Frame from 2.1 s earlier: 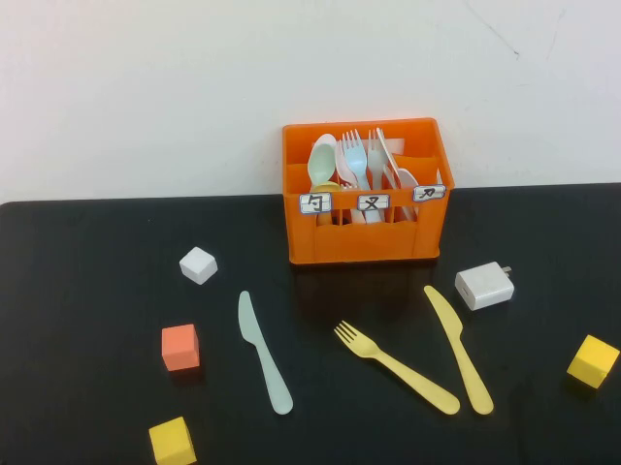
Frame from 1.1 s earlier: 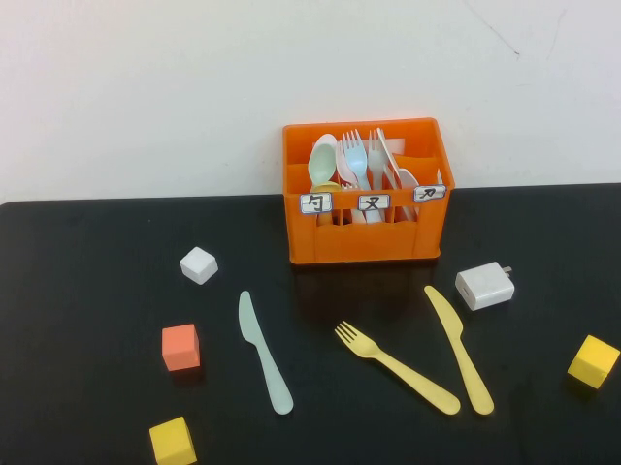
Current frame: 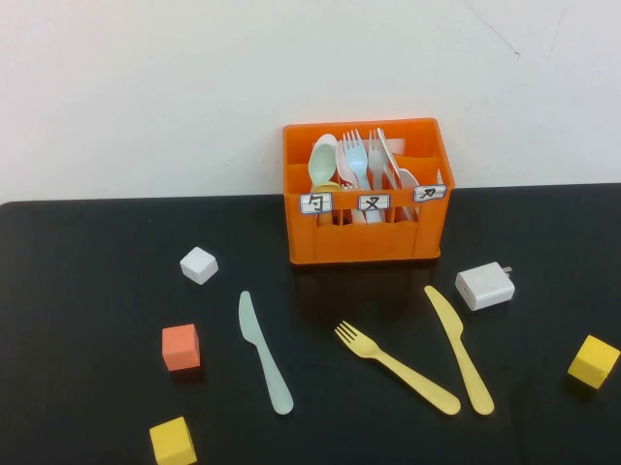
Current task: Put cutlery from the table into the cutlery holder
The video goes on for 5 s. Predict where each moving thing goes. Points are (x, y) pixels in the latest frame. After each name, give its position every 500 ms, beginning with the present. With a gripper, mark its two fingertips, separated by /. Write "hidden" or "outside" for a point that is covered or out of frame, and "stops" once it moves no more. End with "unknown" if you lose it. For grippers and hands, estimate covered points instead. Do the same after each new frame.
pale green plastic knife: (264, 353) (264, 353) (264, 353) (264, 353) (264, 353) (264, 353) (264, 353) (264, 353) (264, 353) (265, 353) (234, 289)
robot's left gripper: outside outside outside outside (22, 375)/(22, 375) (163, 398)/(164, 398) (274, 357)/(274, 357) (251, 370)/(280, 361) (261, 370)/(296, 358) (273, 372)/(285, 368) (252, 358)/(264, 354)

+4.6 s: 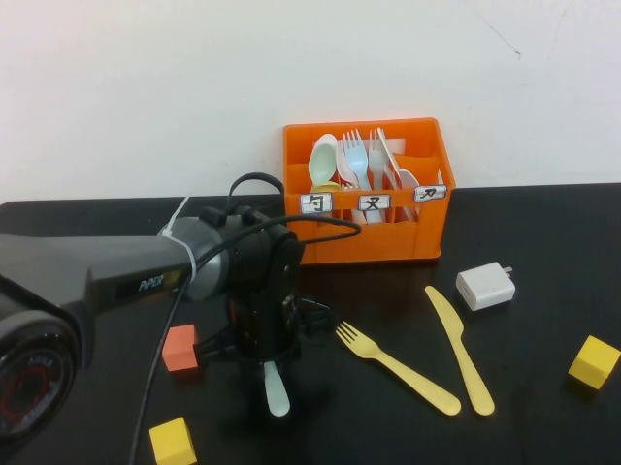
pale green plastic knife: (265, 354) (226, 273) (207, 198) (266, 140) (325, 83) (368, 73) (401, 94) (423, 118) (429, 146) (434, 169) (434, 169)
robot's left gripper: (273, 372)/(284, 368) (248, 339)/(259, 336) (189, 191)/(202, 187) (322, 77)/(335, 75) (351, 82)/(364, 80) (396, 91)/(408, 88) (412, 118)/(423, 116) (434, 134)/(444, 132) (450, 139)/(462, 139) (441, 125)/(469, 127) outside

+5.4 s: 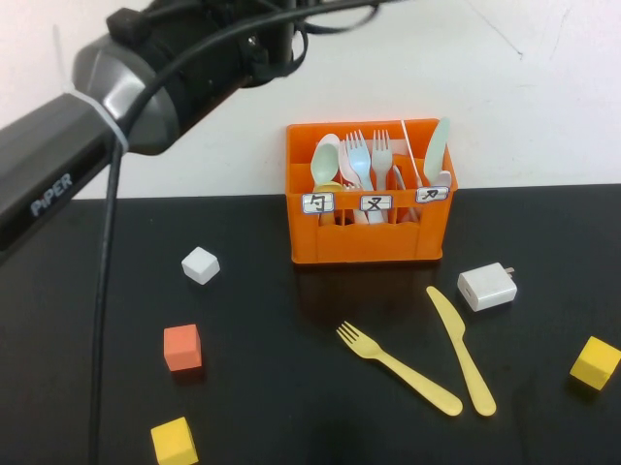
yellow plastic fork: (397, 369) (397, 369) (397, 369) (397, 369) (397, 369) (397, 369) (397, 369) (398, 370) (398, 371) (389, 353) (366, 223)
robot's left gripper: outside outside (283, 56)/(283, 56) (189, 242)/(189, 242) (79, 404)/(79, 404) outside outside outside outside outside outside
robot's right gripper: outside outside outside (619, 430)/(619, 430) (515, 398)/(515, 398) (403, 378)/(403, 378) (376, 379)/(383, 354) (390, 377)/(401, 350) (390, 385)/(399, 363) (390, 379)/(396, 370) (354, 238)/(363, 228)

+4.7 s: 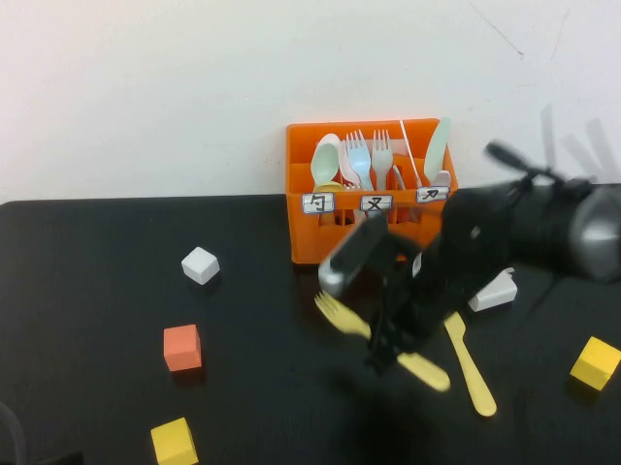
yellow plastic fork: (382, 341) (356, 144) (363, 87) (365, 104) (369, 111) (374, 114) (378, 116) (378, 141) (378, 166) (378, 176) (378, 176)
robot's right gripper: (375, 349)/(381, 339) (345, 143)/(356, 135) (360, 83)/(373, 78) (362, 106)/(374, 101) (369, 106)/(381, 102) (366, 116)/(378, 112) (375, 114)/(386, 110) (370, 121)/(390, 114) (358, 125)/(395, 109) (382, 129)/(384, 128) (444, 285)/(444, 284)

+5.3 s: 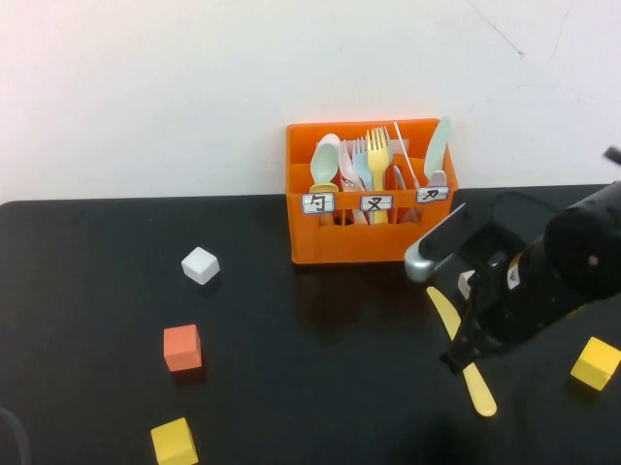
yellow plastic knife: (461, 350) (461, 350) (461, 350) (461, 350) (451, 303) (441, 257) (434, 195) (434, 88) (433, 76) (417, 107) (414, 156)
robot's left gripper: outside outside outside outside outside outside outside outside outside outside (95, 463)/(95, 463)
robot's right gripper: (465, 337)/(467, 336) (458, 387)/(494, 358) (452, 369)/(487, 345) (447, 378)/(477, 361) (456, 375)/(466, 370) (459, 332)/(469, 325) (430, 209)/(441, 201) (450, 106)/(462, 101) (424, 105)/(435, 101) (414, 134)/(425, 131) (405, 154)/(431, 143)

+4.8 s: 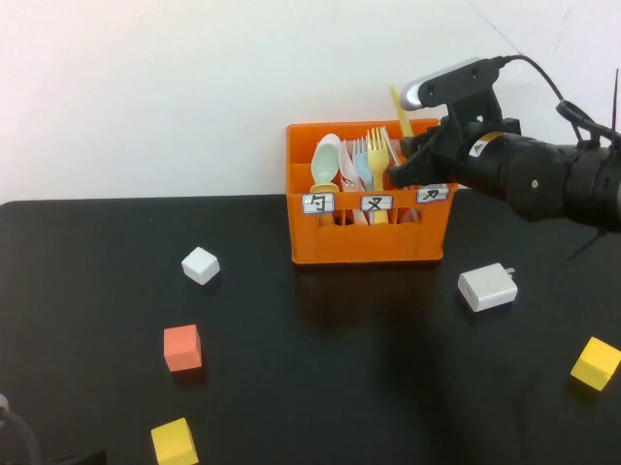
yellow plastic knife: (410, 148) (418, 168) stops
robot's left gripper: outside (66, 446)/(66, 446) (41, 437)/(42, 437) (37, 436)/(37, 436) (36, 437)/(36, 437) (36, 437)/(36, 437) (11, 439)/(12, 439) outside outside stops
robot's right gripper: (405, 148)/(430, 139) (431, 115)/(437, 111) (557, 133)/(557, 133) outside outside outside stops

